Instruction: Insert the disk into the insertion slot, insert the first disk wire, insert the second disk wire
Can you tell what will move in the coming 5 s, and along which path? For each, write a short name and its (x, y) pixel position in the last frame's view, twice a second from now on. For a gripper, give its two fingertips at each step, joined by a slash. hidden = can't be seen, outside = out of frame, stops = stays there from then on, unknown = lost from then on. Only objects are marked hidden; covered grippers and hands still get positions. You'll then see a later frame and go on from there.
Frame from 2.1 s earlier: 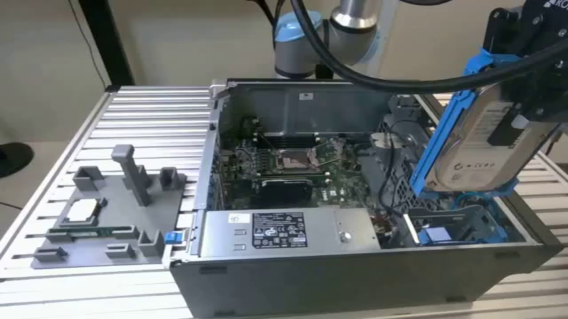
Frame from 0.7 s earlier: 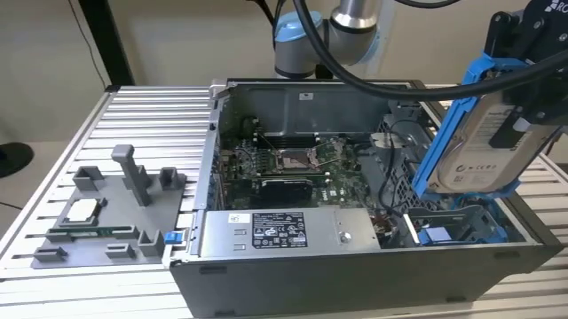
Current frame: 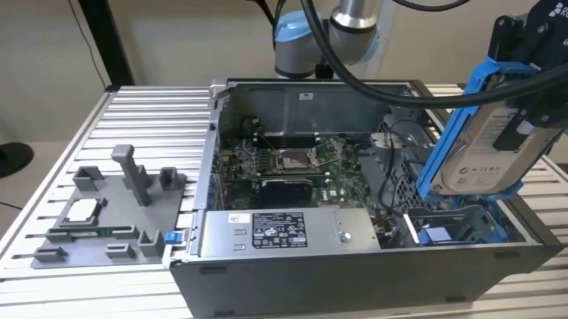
hard disk in blue caddy: (496, 135) (496, 136) (496, 138) (494, 139) (494, 140) (492, 142) (490, 145) (488, 150) (487, 154) (486, 158) (485, 162)
black two-finger gripper: (504, 148)/(498, 139) (504, 150)/(497, 141) (503, 152)/(496, 143) (501, 153)/(495, 145) (501, 154)/(494, 145) (499, 156)/(493, 147) (496, 157)/(490, 149) (494, 160)/(488, 152) (493, 165)/(487, 156) (492, 169)/(486, 160) (492, 173)/(486, 164)

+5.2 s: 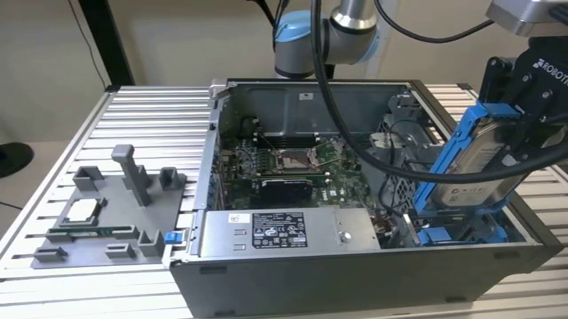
hard disk in blue caddy: (485, 164) (482, 169) (479, 173) (477, 177) (475, 181) (473, 185) (470, 188) (468, 190) (465, 192) (459, 204) (453, 216)
black two-finger gripper: (492, 175)/(485, 166) (489, 179)/(483, 170) (486, 183)/(480, 174) (484, 187)/(478, 178) (481, 191)/(475, 182) (479, 195)/(473, 186) (477, 197)/(471, 188) (475, 200)/(469, 191) (472, 202)/(467, 193) (472, 203)/(462, 189) (472, 204)/(457, 184)

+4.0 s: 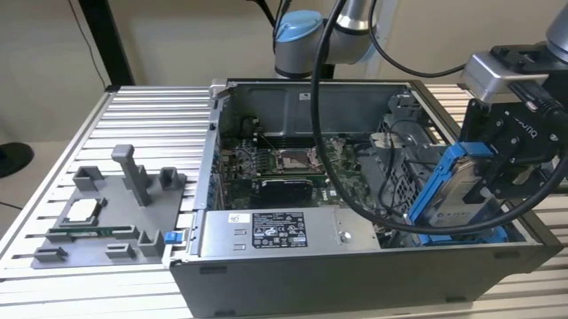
hard disk in blue caddy: (465, 192) (459, 204) (453, 216) (446, 228) (440, 240) stops
black two-finger gripper: (472, 202)/(467, 193) (472, 203)/(462, 189) (472, 204)/(457, 184) (471, 205)/(452, 179) (471, 206)/(446, 175) (475, 203)/(450, 171) (478, 200)/(454, 167) (481, 196)/(458, 163) (485, 193)/(462, 159) stops

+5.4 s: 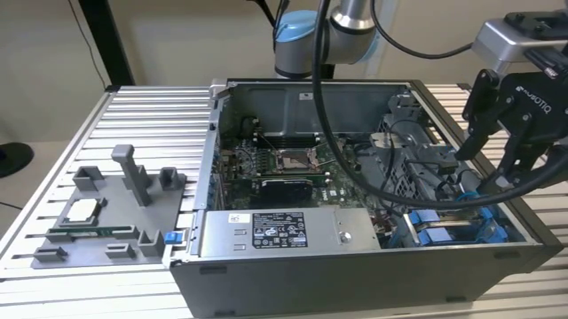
black two-finger gripper: (485, 191)/(461, 157) (481, 187)/(459, 154) (475, 182)/(454, 149) (470, 180)/(449, 147) (466, 179)/(445, 147) (463, 180)/(443, 148) (462, 180)/(442, 148) (462, 180)/(442, 148) (460, 181)/(441, 150) (455, 181)/(440, 156) (451, 179)/(441, 162)

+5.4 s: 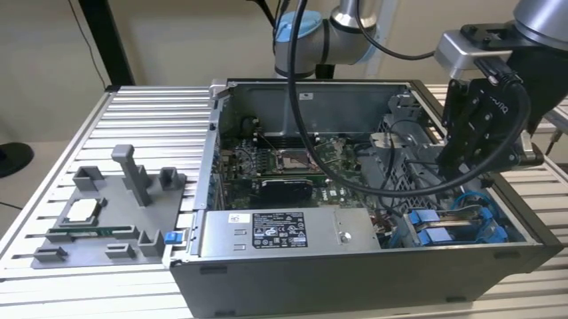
black two-finger gripper: (448, 175)/(443, 167) (449, 175)/(443, 167) (449, 175)/(444, 167) (450, 175)/(444, 167) (450, 175)/(444, 167) (450, 177)/(445, 169) (451, 179)/(446, 171) (452, 181)/(447, 173) (453, 183)/(448, 175) (455, 186)/(450, 178) (457, 189)/(452, 181)

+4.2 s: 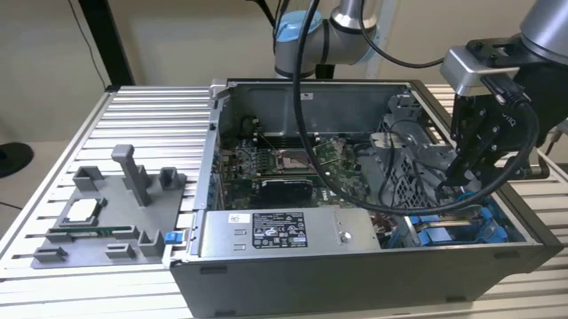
black disk wire with connector: (433, 172) (435, 173) (437, 174) (439, 175) (441, 177) (442, 177) (444, 178) (446, 179) stops
black two-finger gripper: (453, 184)/(448, 176) (456, 187)/(451, 179) (458, 190)/(453, 182) (461, 193)/(455, 185) (463, 196)/(457, 188) (463, 198)/(458, 190) (464, 200)/(459, 192) (464, 202)/(460, 194) (465, 204)/(461, 196) stops

